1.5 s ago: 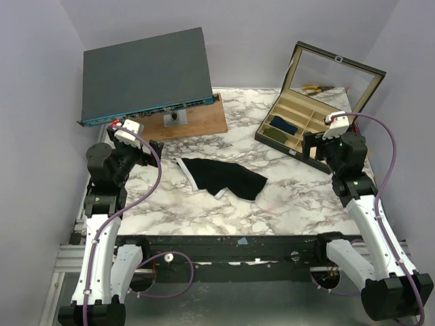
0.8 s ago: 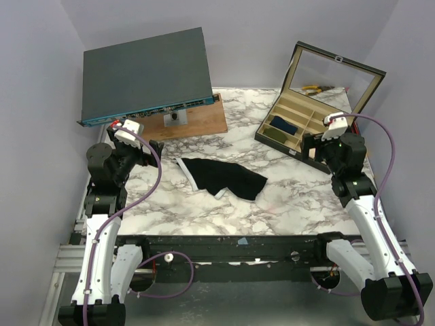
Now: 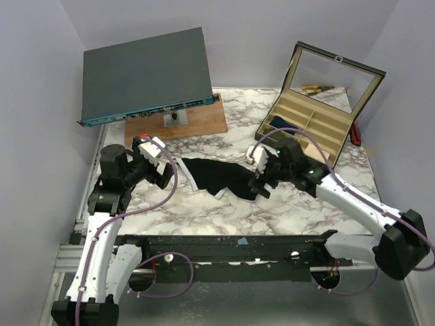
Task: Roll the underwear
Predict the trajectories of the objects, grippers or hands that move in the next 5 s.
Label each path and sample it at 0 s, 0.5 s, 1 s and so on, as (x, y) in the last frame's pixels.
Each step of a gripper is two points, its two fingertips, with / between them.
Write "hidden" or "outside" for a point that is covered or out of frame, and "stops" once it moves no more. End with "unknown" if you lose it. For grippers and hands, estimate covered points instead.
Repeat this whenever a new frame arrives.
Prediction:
black underwear with white trim: (221, 177) (229, 170) (236, 163) (253, 164) (253, 164) (253, 164) (240, 171) (246, 181) (273, 177) stops
robot's left gripper: (156, 151)/(176, 168) (169, 162)/(185, 182) (170, 161)/(185, 182) (180, 163)/(193, 185) (185, 160)/(198, 182) (181, 160)/(195, 182) (187, 157)/(200, 180) (209, 158)/(217, 181) (204, 156)/(214, 178) (199, 160)/(209, 182) (197, 162)/(208, 185)
robot's right gripper: (252, 189)/(260, 167) (245, 198)/(248, 183) (242, 167)/(242, 167) (270, 157)/(282, 151) (253, 183)/(261, 171) (259, 181)/(259, 180) (246, 145)/(246, 145) (271, 160)/(271, 160) (289, 174)/(301, 165) (264, 183)/(272, 169) (263, 177)/(266, 171)

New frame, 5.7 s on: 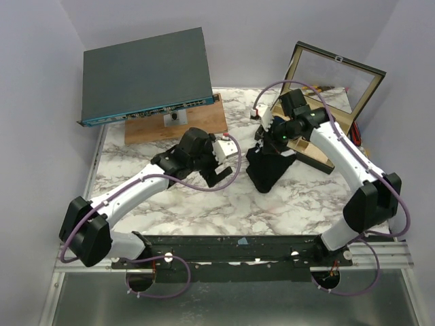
black underwear with white trim: (268, 165) (262, 164) (258, 170) (256, 170) (256, 160) (241, 164) (238, 144) (235, 153) (233, 181) (232, 188) (232, 188)
robot's left gripper: (214, 155)/(225, 178) (235, 155)/(243, 176) (242, 163)/(246, 182) (247, 175)/(248, 182) (236, 162)/(236, 162) (226, 151)/(226, 151) (220, 127)/(220, 128) (213, 132)/(214, 132) (221, 211)/(221, 219) (215, 209)/(215, 227) (208, 182)/(212, 202)
robot's right gripper: (263, 152)/(263, 152) (264, 155)/(264, 155) (267, 167)/(267, 167) (266, 164)/(266, 164) (269, 151)/(269, 151) (263, 145)/(263, 145) (268, 120)/(268, 120) (266, 119)/(266, 119) (272, 194)/(276, 184) (265, 181)/(271, 172) (250, 169)/(255, 162)

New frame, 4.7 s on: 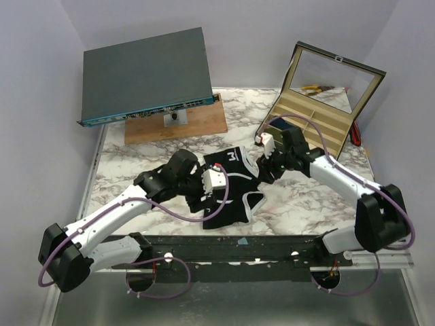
black underwear with white trim: (232, 188) (232, 188) (231, 181) (230, 180) (230, 180) (229, 179) (230, 179) (231, 180) (233, 180) (231, 179) (228, 181)
robot's left gripper: (208, 187)/(211, 207) (208, 179)/(212, 199) (207, 175)/(213, 196) (208, 175)/(214, 199) (219, 195)/(219, 216) (221, 203)/(220, 219) (219, 202)/(218, 216) (218, 204)/(216, 218) (215, 205)/(213, 218) (209, 198)/(207, 212) (202, 195)/(200, 210)
robot's right gripper: (258, 179)/(264, 171) (249, 170)/(255, 164) (246, 157)/(253, 149) (259, 173)/(267, 160) (257, 199)/(262, 189) (252, 196)/(254, 191) (259, 194)/(259, 194) (262, 198)/(266, 193) (261, 217)/(263, 208) (250, 211)/(253, 202) (252, 212)/(255, 201)

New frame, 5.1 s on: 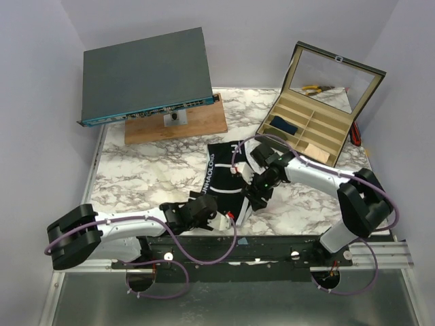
robot's left gripper: (200, 194)/(198, 212) (194, 190)/(196, 215) (183, 179)/(193, 202) (164, 164)/(181, 183) (166, 168)/(182, 186) (167, 165)/(183, 184) (173, 176)/(185, 197) (199, 195)/(202, 220) (205, 197)/(207, 222) (208, 204)/(208, 225) (211, 212)/(211, 216)
robot's right gripper: (253, 209)/(256, 198) (245, 182)/(251, 171) (240, 193)/(243, 181) (239, 237)/(236, 223) (235, 234)/(233, 223) (235, 230)/(235, 229) (240, 218)/(240, 218) (244, 200)/(244, 200) (247, 200)/(247, 200) stops

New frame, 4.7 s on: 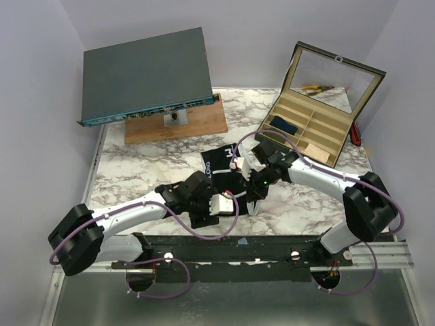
black underwear with white trim: (227, 181) (227, 183) (228, 184) (230, 181) (229, 176) (227, 171) stops
robot's left gripper: (208, 206)/(208, 224) (212, 214)/(212, 215) (217, 227)/(217, 228) (213, 198)/(213, 199) (201, 170)/(202, 170) (199, 166)/(199, 166) (195, 162)/(196, 163) (188, 155)/(199, 166) (185, 147)/(202, 163) (208, 168)/(215, 190) (208, 181)/(213, 202)
robot's right gripper: (248, 199)/(248, 199) (248, 202)/(248, 202) (257, 213)/(257, 213) (254, 176)/(254, 176) (242, 152)/(242, 152) (238, 144)/(238, 144) (237, 144)/(238, 140) (239, 144)/(242, 138) (238, 146)/(246, 139) (230, 150)/(238, 146) (234, 149)/(242, 144)

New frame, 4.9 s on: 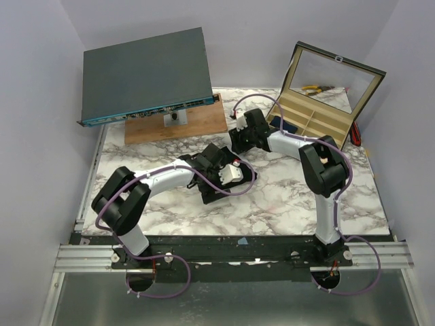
black underwear with white trim: (225, 170) (227, 171) (228, 172) (228, 173) (230, 173) (231, 177) (230, 185) (246, 196) (253, 198) (256, 196) (257, 195)
robot's left gripper: (208, 180)/(213, 201) (210, 183)/(215, 204) (213, 175)/(220, 197) (206, 173)/(213, 195) (195, 170)/(204, 192) (172, 160)/(187, 179) (161, 156)/(179, 173) (157, 158)/(175, 173) (157, 155)/(175, 171) stops
robot's right gripper: (234, 149)/(242, 144) (237, 149)/(246, 143) (241, 150)/(250, 141) (256, 181)/(263, 171) (262, 177)/(269, 166) (236, 160)/(243, 149) (216, 183)/(220, 171) (248, 209)/(247, 194) (270, 212)/(270, 196) (287, 202)/(290, 188) (274, 169)/(279, 156)

